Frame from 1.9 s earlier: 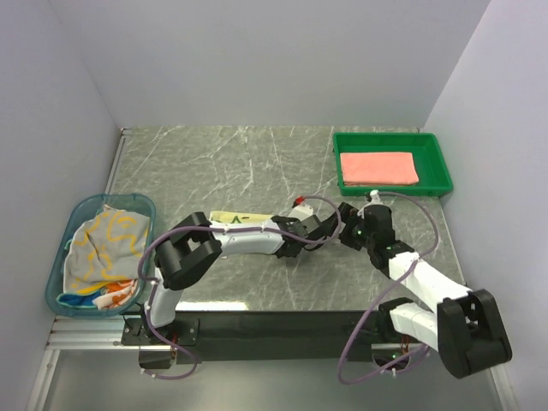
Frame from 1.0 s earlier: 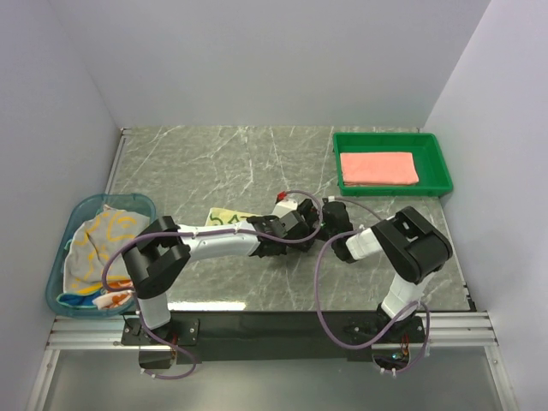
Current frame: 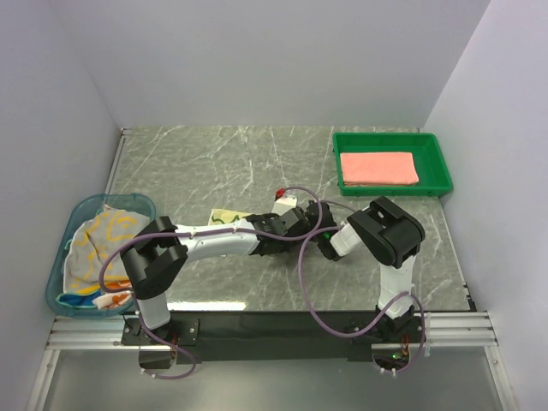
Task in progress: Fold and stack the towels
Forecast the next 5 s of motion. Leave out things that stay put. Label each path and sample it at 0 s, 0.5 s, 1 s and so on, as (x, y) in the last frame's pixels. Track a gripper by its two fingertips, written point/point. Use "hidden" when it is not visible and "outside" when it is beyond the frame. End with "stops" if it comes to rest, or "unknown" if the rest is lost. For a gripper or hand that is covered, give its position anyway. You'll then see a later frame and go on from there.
yellow towel with green pattern: (251, 230) (258, 225) (283, 195) (321, 176) (339, 165) (352, 155) (363, 154) (371, 158) (374, 160) (379, 165) (379, 165)
robot's left gripper: (276, 241)/(279, 241) (256, 226)/(286, 228) (181, 199)/(210, 189) (178, 215)/(206, 206) (180, 217)/(207, 208) (181, 220)/(208, 211) (184, 221)/(210, 213) stops
robot's right gripper: (264, 228)/(267, 234) (272, 226)/(272, 226) (300, 188)/(300, 188) (336, 163)/(336, 163) (362, 157)/(362, 157) (373, 146)/(373, 146) (385, 146)/(385, 146) (391, 151)/(391, 151) (392, 149)/(392, 149) (394, 151)/(402, 150) (390, 149)/(396, 150)

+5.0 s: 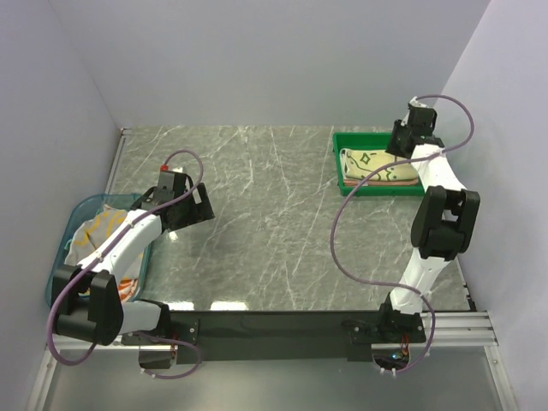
robot's right gripper: (387, 148)/(392, 150) (345, 142)/(347, 144) (331, 153)/(333, 155) (329, 148)/(330, 150) (339, 154)/(340, 155) (340, 168)/(341, 169) (342, 156)/(343, 157) (348, 158)/(349, 159) (344, 171)/(345, 173) (344, 172)/(345, 173) (346, 160)/(352, 168)

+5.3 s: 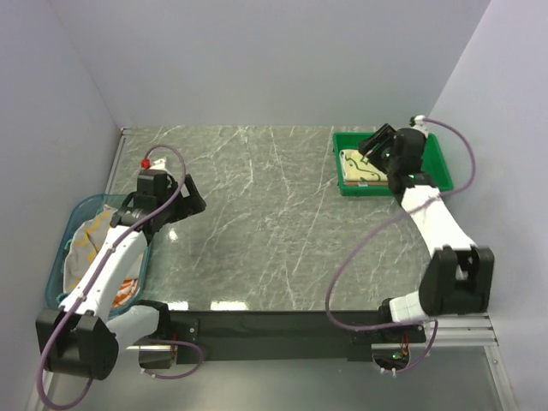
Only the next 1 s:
robot's left gripper: (178, 213)/(205, 204) (151, 206)/(179, 194) (136, 220)/(163, 205)
robot's right gripper: (360, 143)/(373, 154) (405, 192)/(430, 208) (411, 218)/(438, 231)

